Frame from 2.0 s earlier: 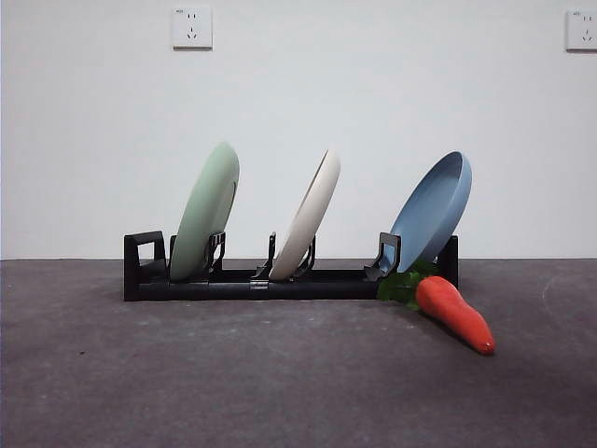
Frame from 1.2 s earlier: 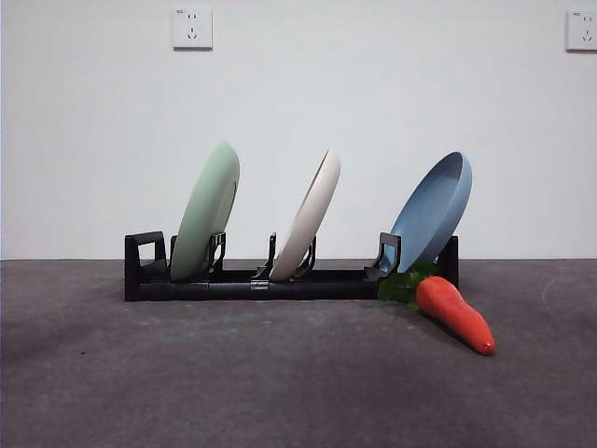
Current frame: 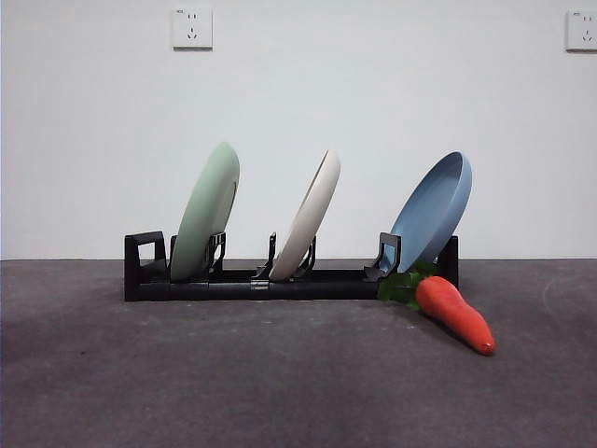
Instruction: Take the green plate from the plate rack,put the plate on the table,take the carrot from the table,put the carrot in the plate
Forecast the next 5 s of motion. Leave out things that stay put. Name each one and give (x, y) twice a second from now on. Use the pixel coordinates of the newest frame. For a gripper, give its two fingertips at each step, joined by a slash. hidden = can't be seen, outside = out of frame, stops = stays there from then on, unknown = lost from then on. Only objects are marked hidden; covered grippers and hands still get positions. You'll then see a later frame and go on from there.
green plate: (205, 212) (205, 212) (205, 212) (205, 212) (205, 212) (206, 202) (210, 156) (213, 132) (254, 242) (272, 320) (272, 329)
left gripper: outside outside (90, 64)/(142, 16) (174, 134)/(229, 112) (200, 188)/(248, 178) (222, 174)/(234, 173) (222, 124)/(230, 125) (238, 113)/(245, 119) (270, 240)/(276, 253) (274, 326)/(293, 354) (290, 120)/(339, 138)

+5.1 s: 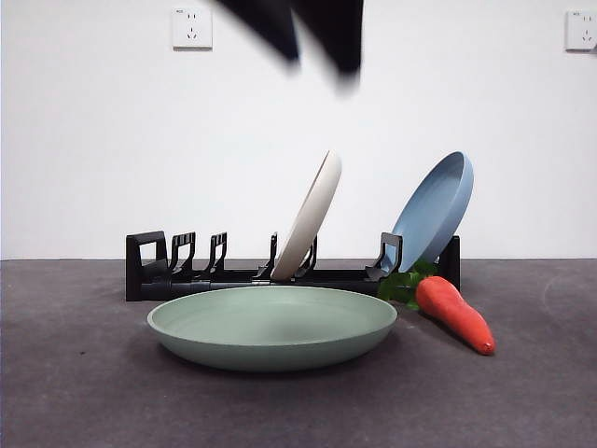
green plate: (272, 329) (272, 329) (272, 329) (272, 329) (274, 329) (283, 330) stops
orange carrot with green leaves: (441, 306) (441, 306) (441, 306) (430, 265) (394, 218) (296, 298) (290, 309) stops
right gripper: outside (416, 227)/(497, 236) (405, 282)/(476, 282) (401, 268)/(455, 264) (373, 228)/(413, 219) (274, 308)/(326, 298) (284, 230)/(366, 246) (361, 57)/(448, 119) outside outside outside

